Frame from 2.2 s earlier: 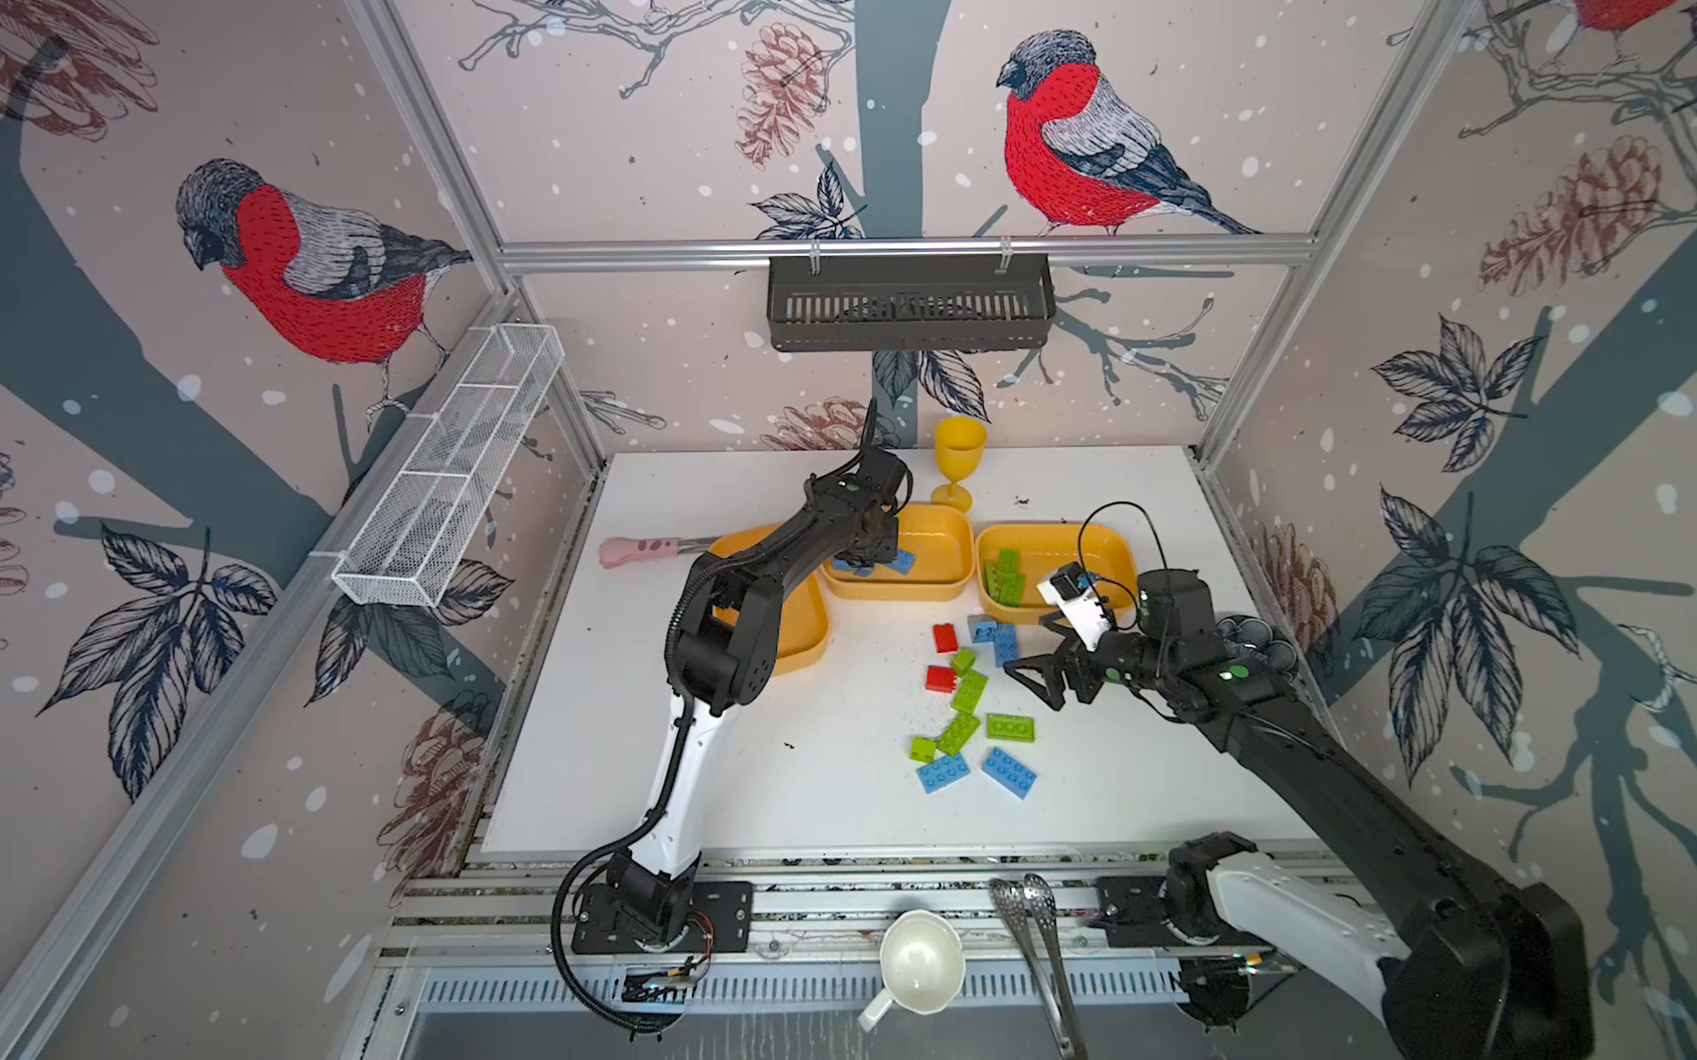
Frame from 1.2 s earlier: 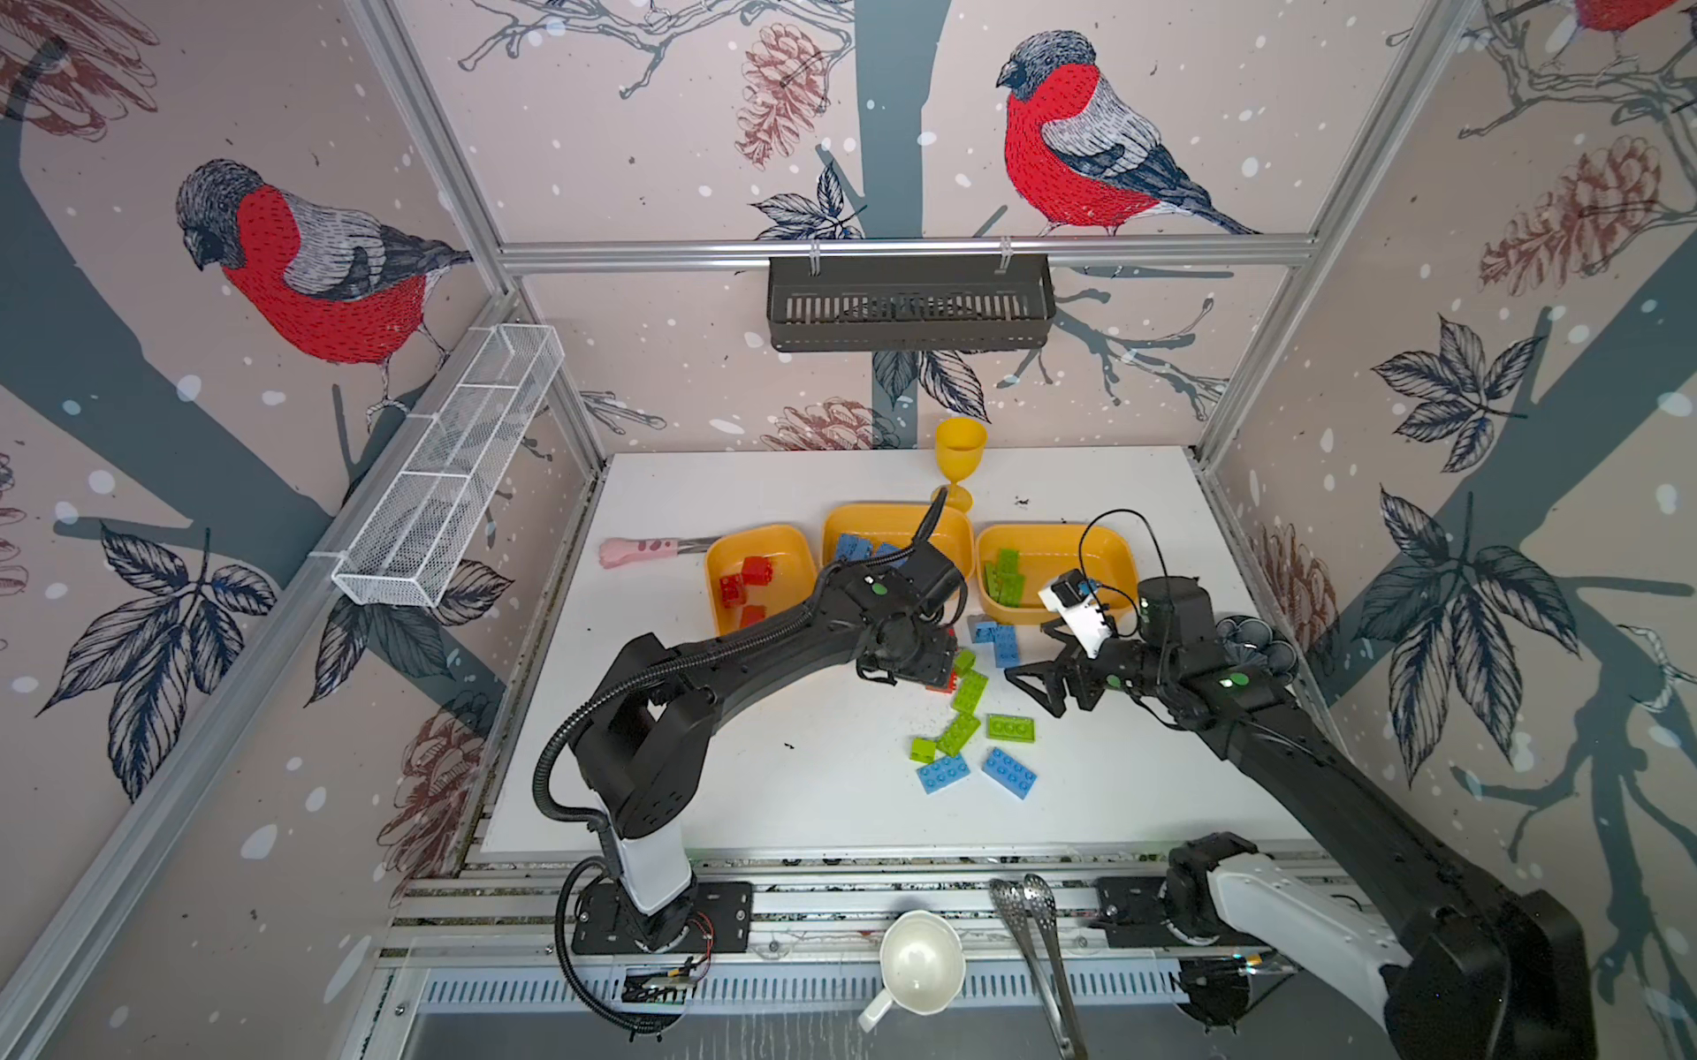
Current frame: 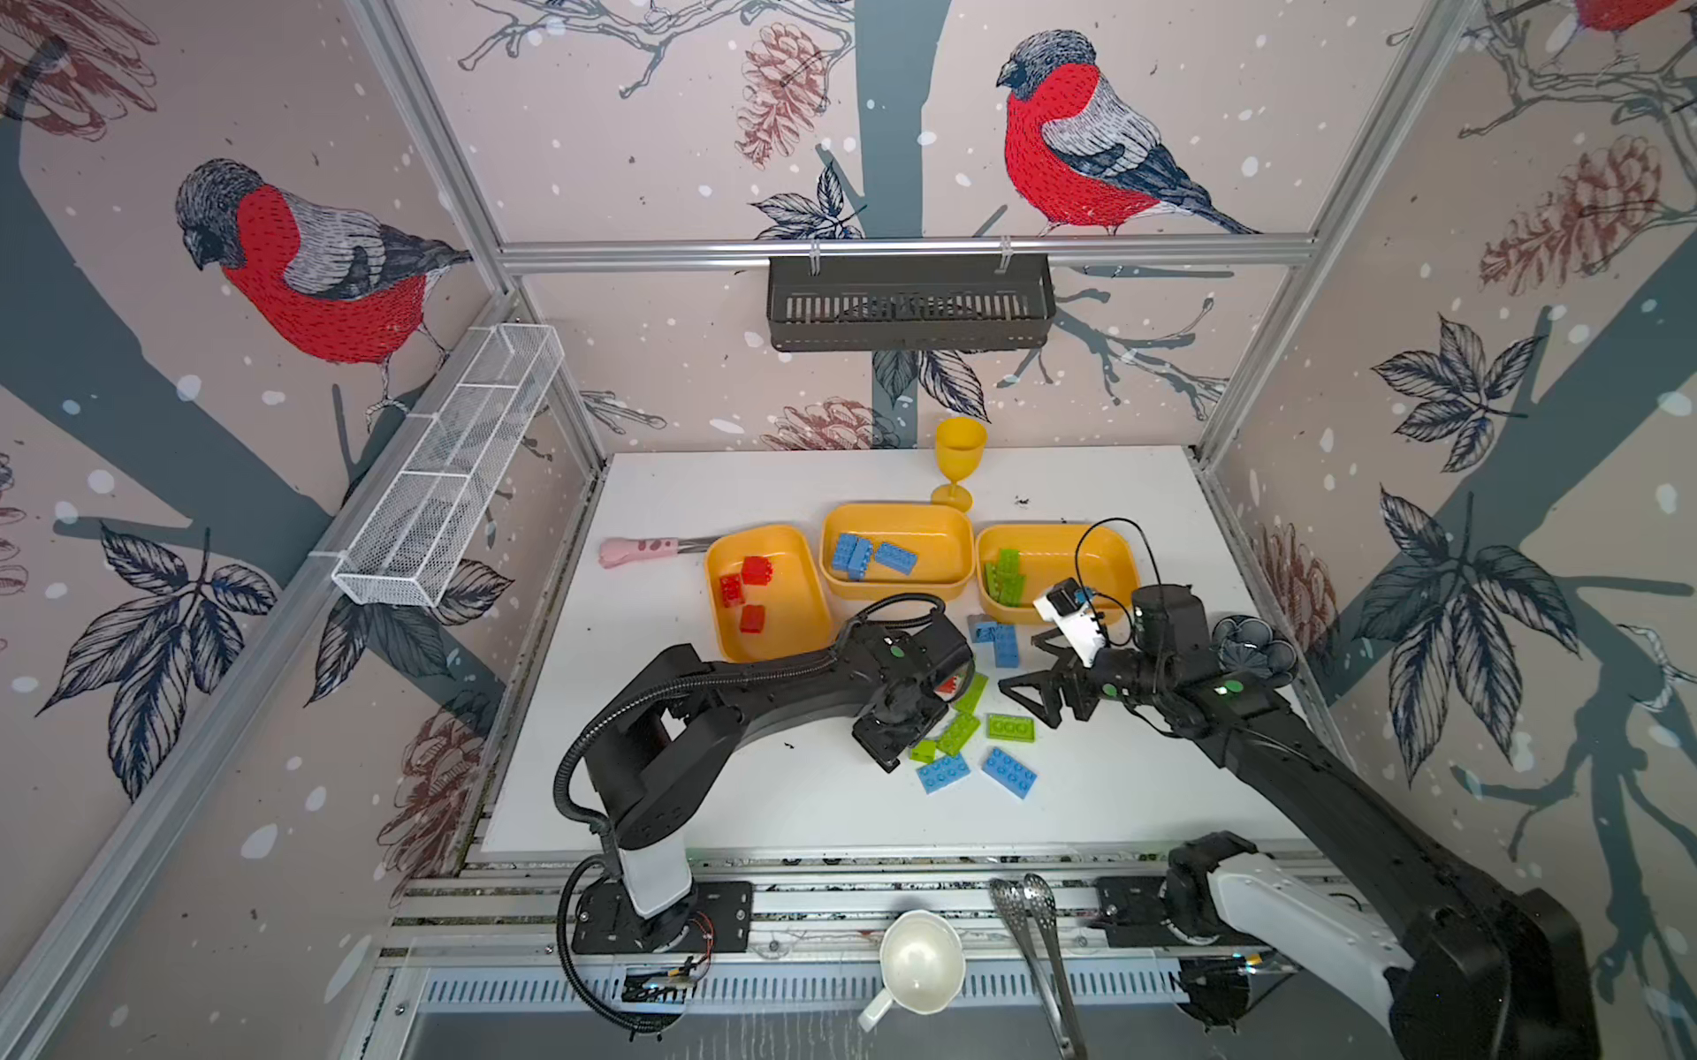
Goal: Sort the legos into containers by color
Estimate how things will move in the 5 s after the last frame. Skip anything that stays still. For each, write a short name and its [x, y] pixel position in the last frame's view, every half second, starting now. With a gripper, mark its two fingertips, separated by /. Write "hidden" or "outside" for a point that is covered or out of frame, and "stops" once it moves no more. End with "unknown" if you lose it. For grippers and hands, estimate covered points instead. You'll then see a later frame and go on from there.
small green lego brick: [920, 750] [923, 750] [923, 750] [917, 694] hidden hidden [1058, 580] stops
robot's left gripper: [892, 757]/[924, 722] [910, 761]/[929, 738] [916, 758]/[925, 746] [905, 690]/[919, 680] [975, 575]/[990, 574] [1032, 570]/[1046, 571] [988, 565]/[1034, 574] [875, 592]/[935, 608] [787, 594]/[842, 604] [766, 598]/[821, 607] [760, 601]/[815, 608]
robot's right gripper: [1001, 686]/[1032, 644] [1000, 688]/[1031, 646] [1002, 690]/[1034, 647] [1004, 682]/[1038, 641] [1034, 624]/[1081, 598] [1054, 606]/[1109, 589] [1050, 611]/[1102, 592] [999, 643]/[1038, 604] [936, 683]/[957, 631] [928, 691]/[942, 649] [932, 692]/[940, 664]

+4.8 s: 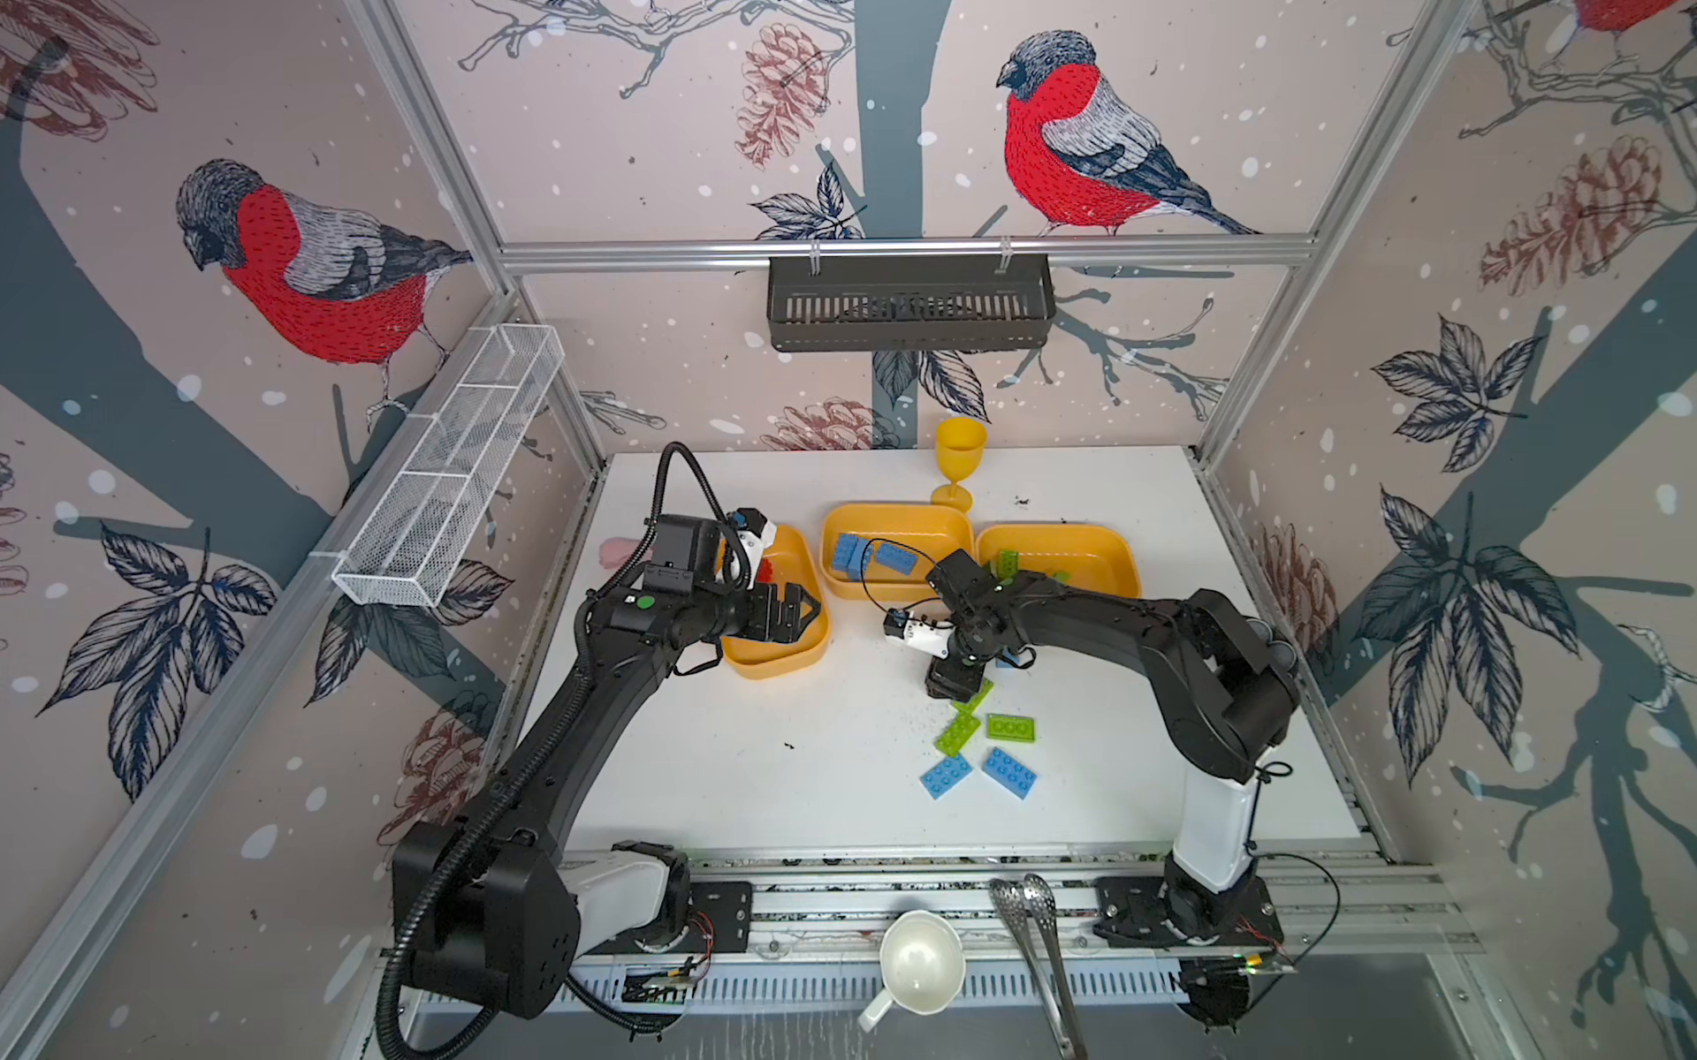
small red lego brick: hidden hidden [896, 639] hidden [798, 599] [798, 599] [798, 599] [798, 599] [798, 599] hidden [798, 599]
robot's left gripper: [762, 600]/[817, 608] [756, 602]/[811, 609] [712, 595]/[772, 596] [689, 609]/[750, 599] [691, 620]/[750, 608] [710, 618]/[764, 605] [723, 619]/[773, 604] [723, 624]/[773, 609] [720, 624]/[771, 610] [703, 609]/[759, 595] [697, 614]/[753, 600]
robot's right gripper: [931, 696]/[942, 660] [930, 690]/[935, 672] [864, 632]/[872, 614] [766, 594]/[776, 579] [760, 582]/[784, 553] [881, 616]/[916, 594] [924, 639]/[962, 635] [925, 639]/[956, 636] [928, 633]/[949, 629] [806, 600]/[824, 593] [749, 590]/[770, 580]

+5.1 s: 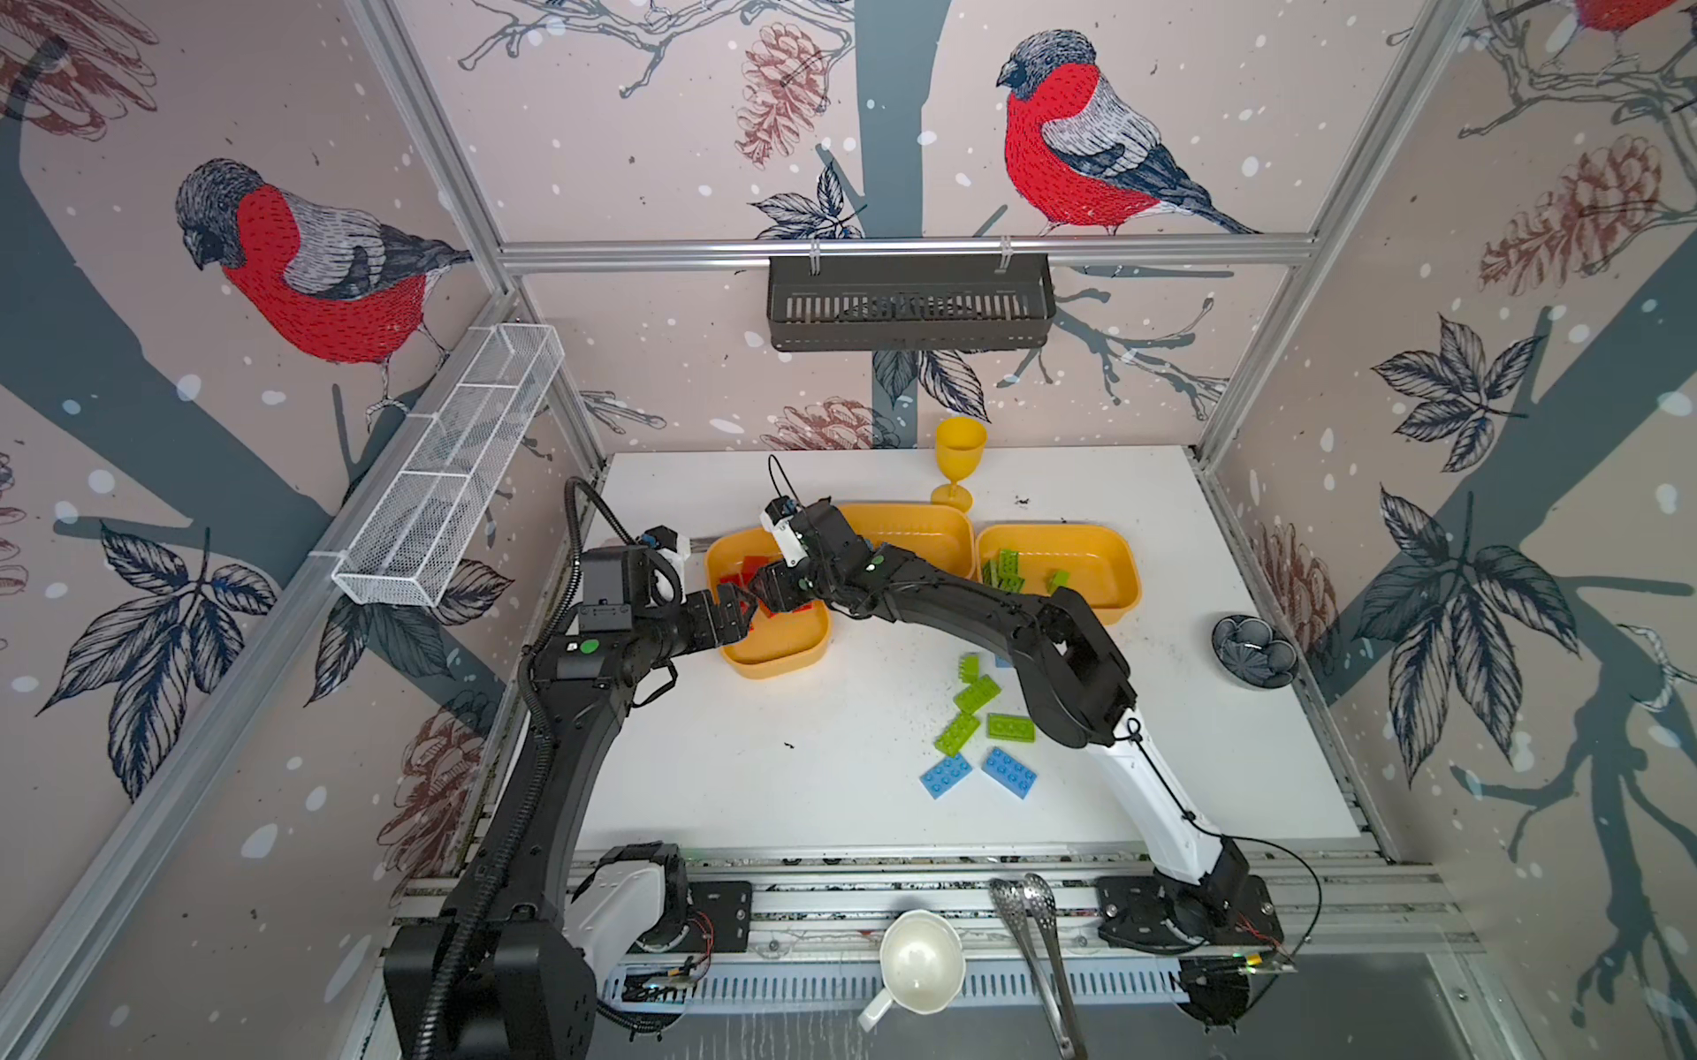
robot's right gripper: [746, 587]/[776, 573] [815, 587]/[855, 572] [947, 629]/[997, 628] [954, 635]/[1002, 634] [950, 630]/[995, 627] [942, 632]/[982, 627] [943, 620]/[972, 618] [943, 615]/[963, 613] [907, 547]/[927, 543] [905, 546]/[920, 536] [898, 544]/[919, 525]

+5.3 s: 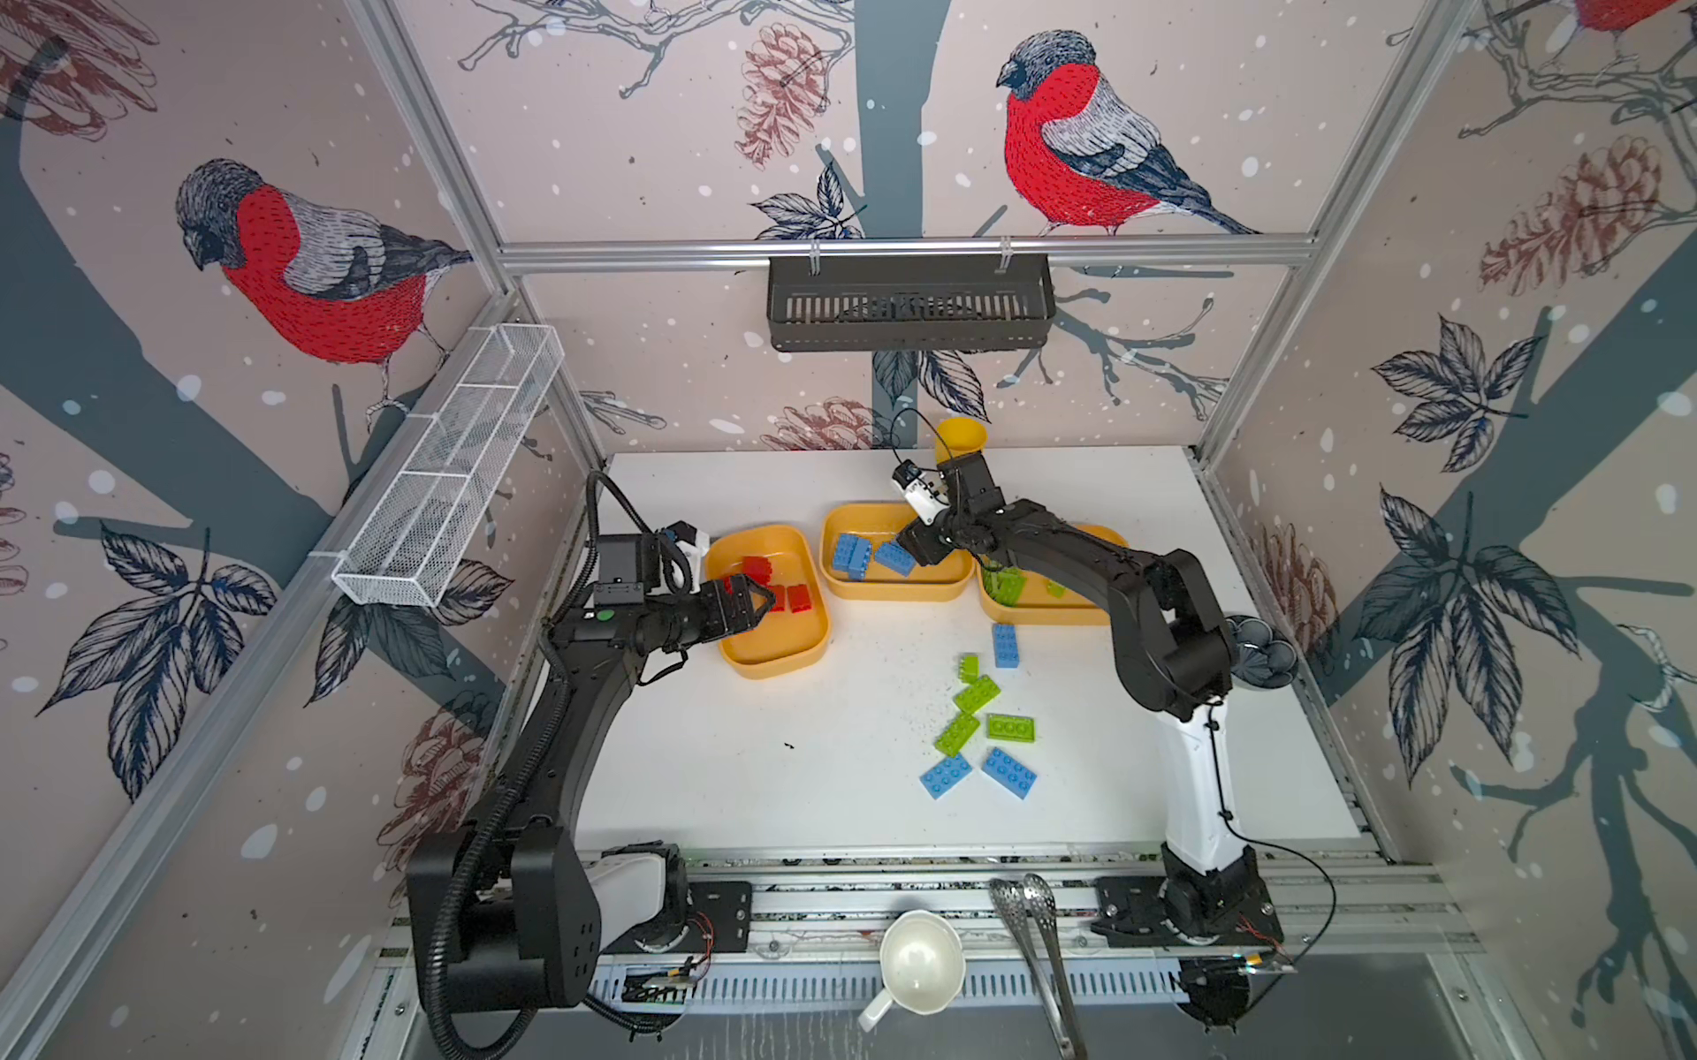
small green lego brick: [968, 665] [968, 665] hidden hidden hidden hidden hidden hidden hidden [1031, 559] [1031, 559]
robot's right gripper: [897, 541]/[924, 517] [928, 590]/[970, 576] [943, 657]/[983, 657] [949, 668]/[972, 667] [960, 625]/[975, 624] [1039, 554]/[1055, 556] [1021, 550]/[1045, 552] [1003, 567]/[1045, 573] [971, 633]/[1019, 659] [956, 678]/[994, 705] [957, 686]/[986, 705]

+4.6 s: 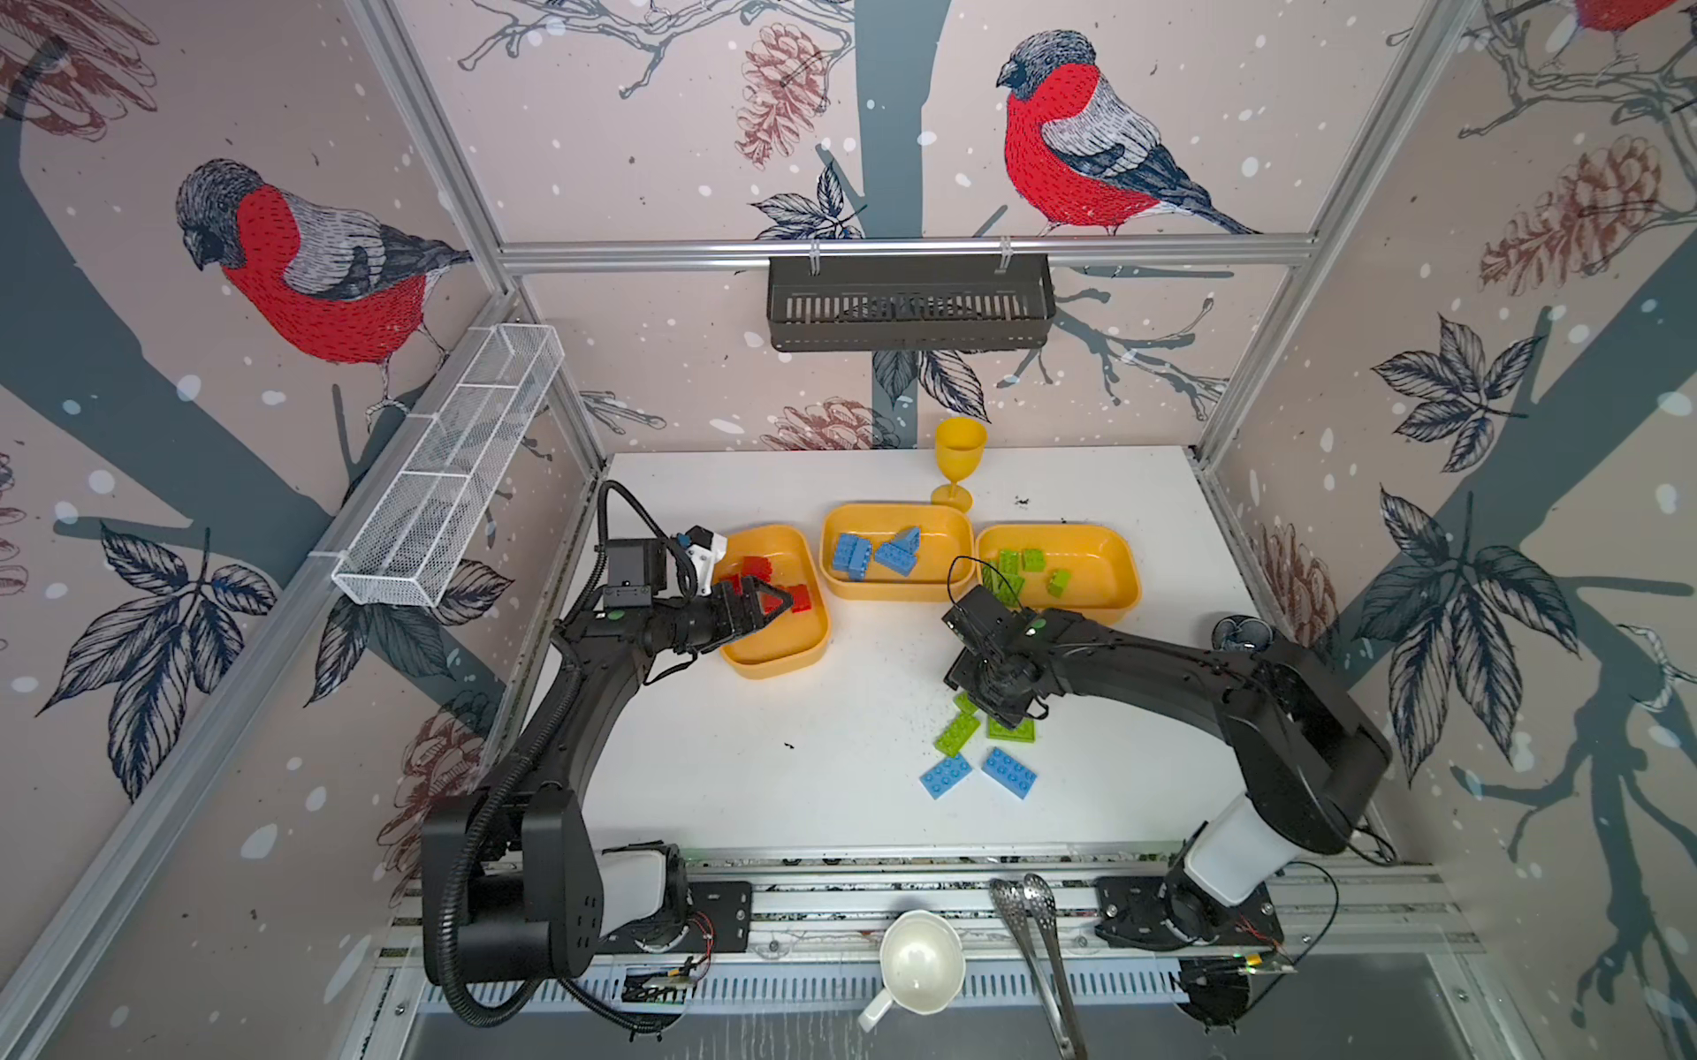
long green lego brick: [976, 694] [976, 694] [976, 694] [1003, 649] [1031, 604] stops
robot's right gripper: [956, 681]/[992, 707] [958, 685]/[985, 702] [963, 682]/[983, 692] [1007, 599]/[1027, 609] [1048, 569]/[1068, 576] [1025, 573]/[1064, 584] [993, 589]/[1038, 605] [949, 672]/[997, 698] [928, 719]/[972, 742] [907, 707]/[947, 727] [915, 719]/[946, 727]

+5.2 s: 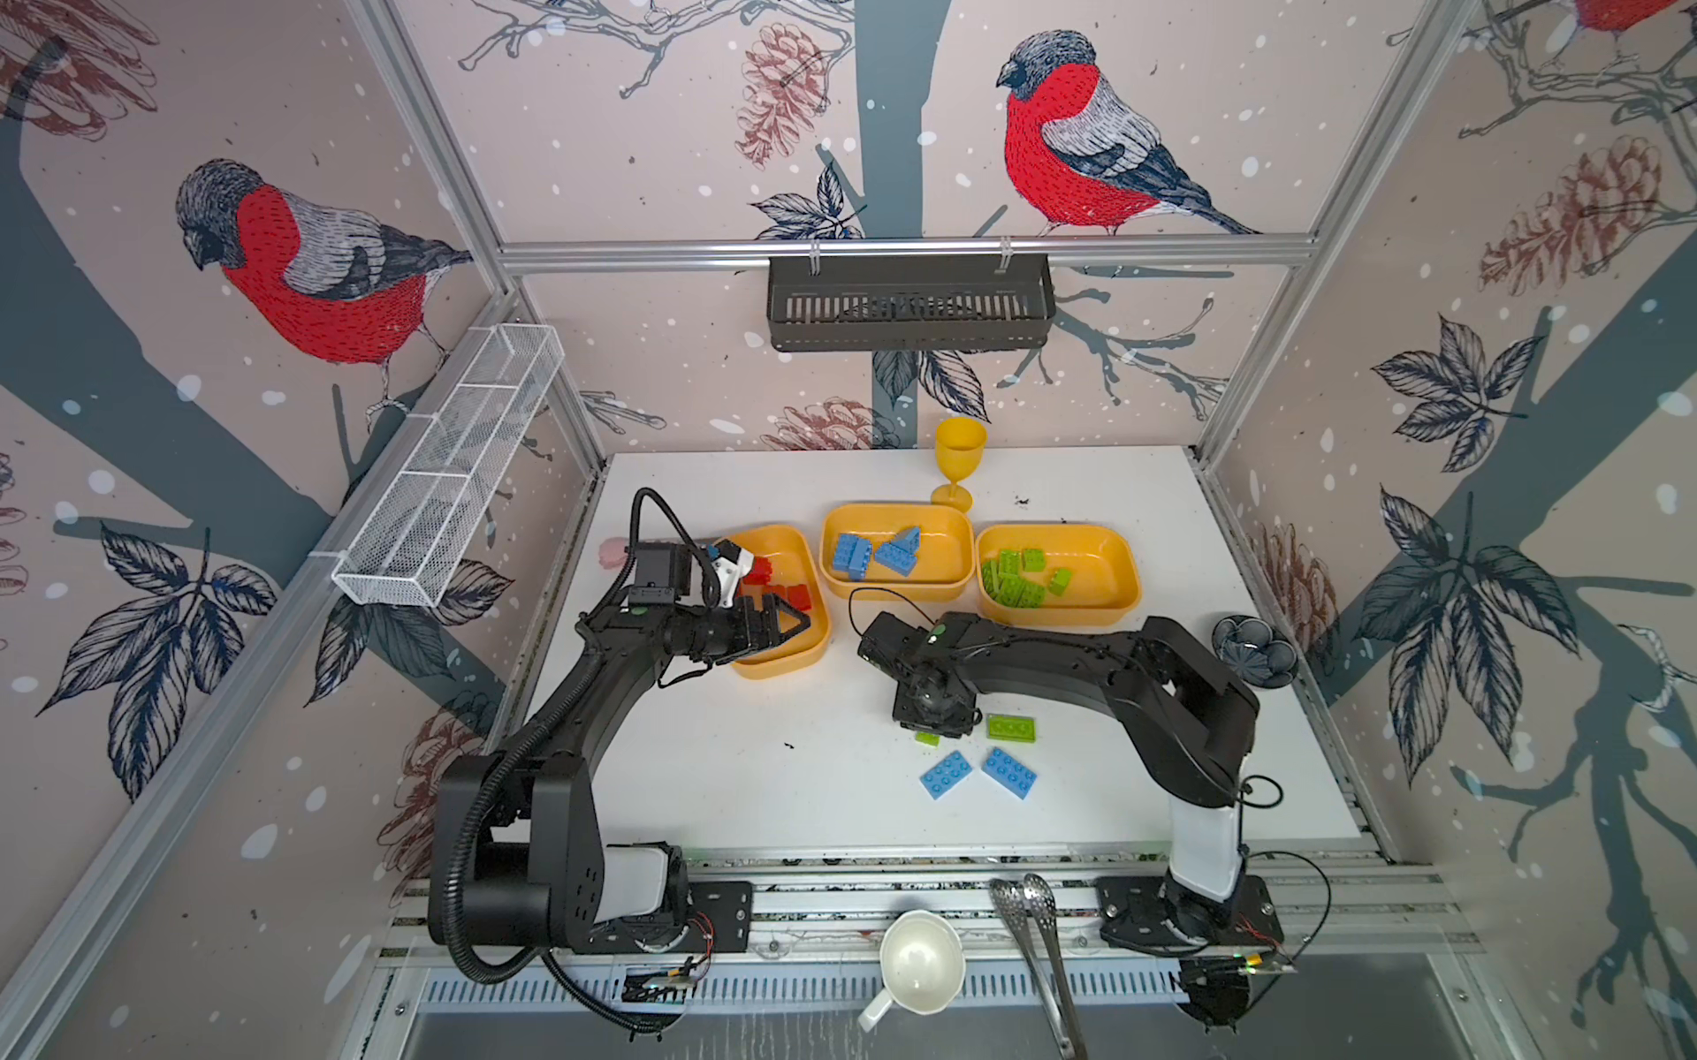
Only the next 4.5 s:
long green lego brick: [933, 726] hidden [1061, 588] [1056, 580] stops
robot's left gripper: [769, 636]/[808, 622] [772, 627]/[810, 613] [780, 610]/[814, 594] stops
robot's right gripper: [919, 720]/[943, 725] [941, 664]/[963, 670] [1051, 576]/[1072, 583] [1053, 568]/[1073, 574] [1038, 557]/[1068, 571] [1048, 537]/[1083, 556] [984, 621]/[1032, 635] [989, 655]/[1036, 657] [988, 644]/[1024, 645] [987, 640]/[1007, 640]

